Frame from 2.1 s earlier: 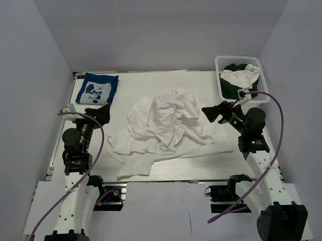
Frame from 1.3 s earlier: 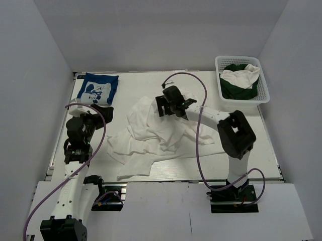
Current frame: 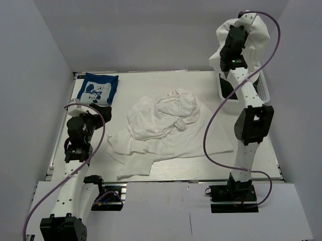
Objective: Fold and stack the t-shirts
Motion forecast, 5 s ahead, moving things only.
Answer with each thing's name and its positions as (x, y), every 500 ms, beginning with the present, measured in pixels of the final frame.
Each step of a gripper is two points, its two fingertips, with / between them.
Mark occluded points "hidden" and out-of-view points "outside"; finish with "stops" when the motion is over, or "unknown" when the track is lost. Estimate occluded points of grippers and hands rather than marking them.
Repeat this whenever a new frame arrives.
crumpled white t-shirt: (242, 48) (240, 80) (240, 77) (241, 77) (241, 77) (241, 77) (241, 77) (241, 78) (243, 81) (246, 84) (247, 84)
crumpled white t-shirt: (161, 114) (161, 114) (161, 114) (161, 113) (167, 100) (211, 48) (252, 55) (247, 70) (243, 78) (246, 80) (247, 80)
white plastic laundry basket: (242, 80) (242, 80) (242, 80) (242, 80) (242, 80) (242, 80) (242, 80) (242, 80) (243, 82) (247, 84) (247, 85)
robot's left gripper: (98, 114)/(110, 107) (101, 115)/(113, 108) (101, 114)/(113, 107) (102, 116)/(113, 109) (100, 117)/(112, 109) (101, 118)/(112, 110) (104, 121)/(115, 113) (103, 121)/(115, 112) (101, 120)/(114, 112) (102, 120)/(114, 111) (111, 136)/(122, 127)
robot's right gripper: (243, 31)/(245, 32) (230, 62)/(246, 66) (181, 80)/(196, 80) (181, 102)/(182, 102) (183, 68)/(183, 68) (233, 4)/(233, 4) (278, 13)/(278, 13) (243, 59)/(244, 59) (229, 75)/(231, 76) (227, 63)/(243, 67) (189, 91)/(203, 91)

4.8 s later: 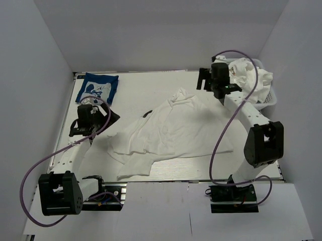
white t-shirt with black neck label: (166, 137) (166, 136) (167, 136) (167, 135) (163, 116) (154, 100) (159, 120) (162, 138) (164, 147) stops
robot's left gripper: (107, 125)/(119, 117) (112, 151)/(124, 141) (115, 149)/(123, 142) (119, 138)/(119, 138) (106, 99)/(106, 99) (67, 89)/(67, 89) (31, 106)/(31, 106) (96, 104)/(97, 102) (97, 113)/(109, 102) (134, 137)/(146, 132) (152, 136)/(165, 138)
robot's right gripper: (200, 83)/(216, 84) (183, 90)/(197, 90) (181, 92)/(193, 91) (185, 90)/(185, 90) (204, 70)/(204, 70) (241, 64)/(241, 64) (285, 64)/(285, 64) (207, 91)/(207, 91) (195, 91)/(210, 91) (196, 118)/(210, 121) (197, 133)/(210, 137)

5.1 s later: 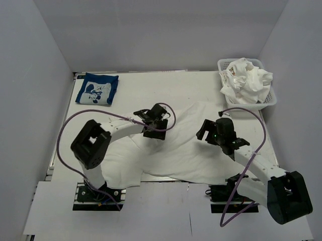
white t-shirt with black neck label: (164, 147) (164, 147) (163, 145) (163, 143) (162, 142) (162, 141) (161, 139) stops
robot's left gripper: (152, 137)/(163, 138) (150, 133)/(150, 133) (155, 100)/(155, 100) (142, 88)/(153, 98) (140, 100)/(151, 109) (127, 82)/(139, 86) (114, 71)/(127, 74) (131, 90)/(145, 90) (140, 102)/(153, 100) (141, 80)/(152, 76) (135, 81)/(148, 79)

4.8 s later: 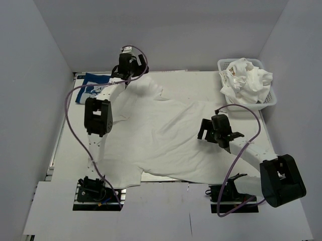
white t-shirt with black neck label: (160, 138) (160, 138) (160, 138) (160, 136) (159, 136) (160, 132) (161, 127) (162, 123) (162, 120) stops
robot's left gripper: (136, 71)/(149, 68) (135, 117)/(148, 115) (121, 107)/(135, 104) (108, 83)/(121, 78) (120, 97)/(134, 92) (123, 107)/(136, 103) (128, 97)/(141, 93) (127, 94)/(140, 89) (115, 150)/(129, 141) (114, 175)/(125, 167) (125, 172)/(125, 172)
robot's right gripper: (199, 134)/(213, 137) (199, 135)/(214, 138) (201, 137)/(215, 141) (202, 137)/(216, 141) (198, 112)/(212, 116) (194, 112)/(208, 115) (194, 95)/(206, 98) (193, 96)/(206, 98) (199, 108)/(213, 111) (203, 111)/(217, 117) (210, 130)/(224, 137)

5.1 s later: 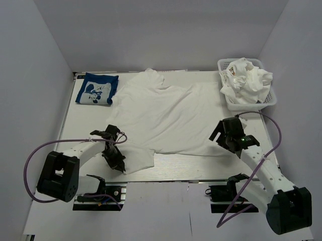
white t-shirt with black neck label: (163, 120) (163, 120) (164, 118) (166, 114) (165, 107) (165, 106) (165, 106) (164, 119) (159, 133) stops
robot's left gripper: (124, 171)/(124, 171) (123, 163)/(123, 163) (133, 147)/(133, 147) (139, 115)/(139, 115) (133, 91)/(133, 91) (126, 89)/(139, 84) (125, 112)/(138, 107) (124, 133)/(135, 124) (114, 123)/(127, 114) (116, 92)/(128, 85) (117, 95)/(127, 91)
robot's right gripper: (212, 137)/(226, 145) (216, 151)/(228, 159) (223, 150)/(223, 150) (221, 133)/(221, 133) (222, 117)/(222, 117) (211, 112)/(225, 119) (200, 119)/(214, 125) (200, 133)/(214, 138) (201, 118)/(216, 124) (201, 97)/(215, 102) (201, 94)/(214, 98)

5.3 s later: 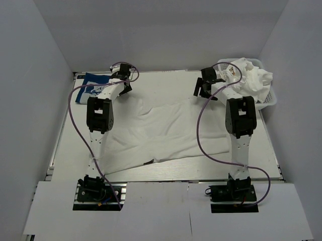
white t-shirt with black neck label: (158, 134) (158, 133) (158, 134) (159, 138) (161, 143) (161, 146) (161, 146) (162, 138) (164, 126) (167, 128) (167, 128)
robot's left gripper: (119, 95)/(125, 92) (122, 94)/(122, 94) (121, 107)/(121, 107) (117, 120)/(117, 120) (111, 145)/(111, 145) (102, 163)/(113, 153) (112, 145)/(125, 134) (125, 119)/(138, 112) (161, 81)/(171, 76) (166, 80)/(175, 75) (147, 80)/(160, 77)
robot's right gripper: (198, 96)/(212, 99) (199, 96)/(210, 98) (207, 103)/(207, 103) (212, 109)/(212, 109) (221, 119)/(221, 119) (221, 128)/(230, 133) (203, 119)/(217, 124) (193, 134)/(207, 137) (166, 177)/(176, 168) (167, 174)/(177, 163) (177, 153)/(191, 148)

